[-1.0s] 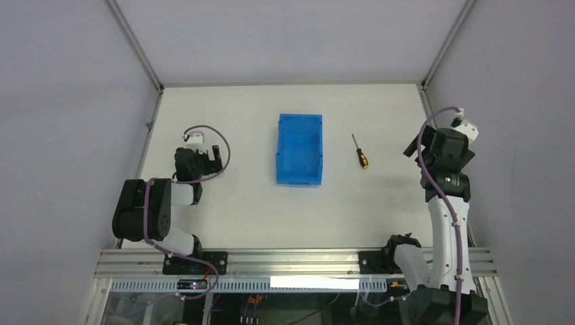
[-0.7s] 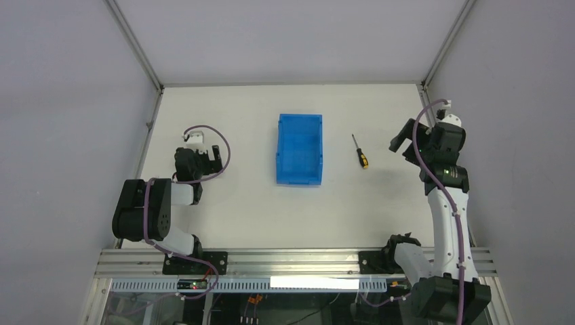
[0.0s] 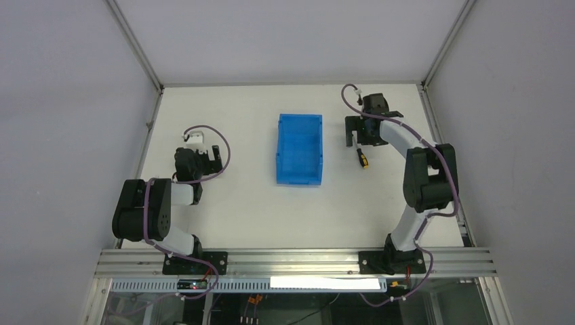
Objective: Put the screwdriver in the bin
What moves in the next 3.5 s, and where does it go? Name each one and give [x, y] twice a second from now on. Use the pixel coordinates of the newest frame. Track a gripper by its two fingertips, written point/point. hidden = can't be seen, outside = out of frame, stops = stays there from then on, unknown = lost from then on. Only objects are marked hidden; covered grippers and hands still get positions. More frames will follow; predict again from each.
black and yellow screwdriver: [360, 153] [362, 150] [348, 142] [307, 130] [303, 147] [296, 152] stops
right gripper: [349, 145]/[363, 145] [356, 150]/[366, 149] [347, 144]/[352, 144] [305, 132]/[312, 134] [302, 148]/[307, 148] [291, 151]/[302, 151] [317, 132]/[334, 135] [374, 132]/[389, 138]

